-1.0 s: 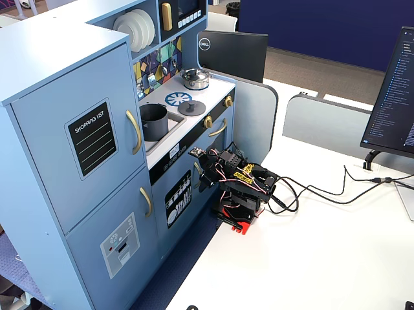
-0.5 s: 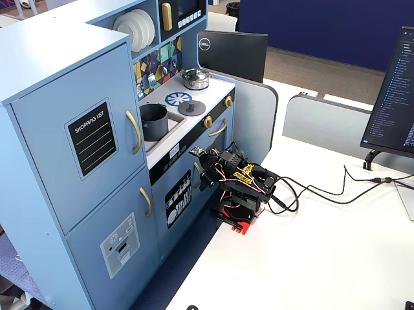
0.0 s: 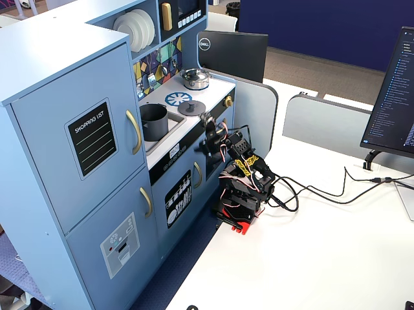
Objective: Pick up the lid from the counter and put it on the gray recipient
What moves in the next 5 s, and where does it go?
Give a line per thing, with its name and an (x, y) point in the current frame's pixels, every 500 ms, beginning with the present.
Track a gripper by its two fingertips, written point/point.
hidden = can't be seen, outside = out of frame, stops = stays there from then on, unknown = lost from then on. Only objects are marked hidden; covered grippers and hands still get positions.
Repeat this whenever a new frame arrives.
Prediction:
gray round lid: (191, 108) (191, 108) (191, 108) (191, 108) (191, 107) (189, 102) (184, 92) (162, 93) (153, 105) (152, 108) (152, 109)
black robot gripper: (195, 150)/(199, 145) (191, 107)/(206, 104) (188, 107)/(201, 104) (184, 108)/(195, 104) (182, 105)/(190, 103) (182, 100)/(189, 98) (180, 90)/(184, 88) (159, 91)/(163, 88) (149, 103)/(153, 100) (147, 106)/(151, 103) (146, 107)/(150, 104)

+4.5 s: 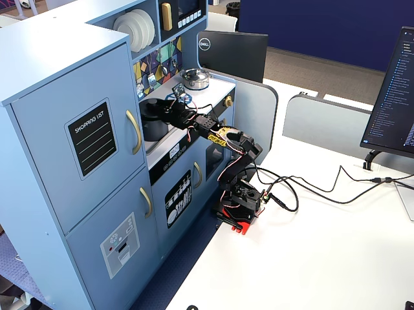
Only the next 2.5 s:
black robot gripper: (147, 106)/(151, 103) (146, 107)/(150, 104) (145, 108)/(150, 105) (148, 109)/(154, 103) (156, 108)/(165, 98) (178, 146)/(184, 140)

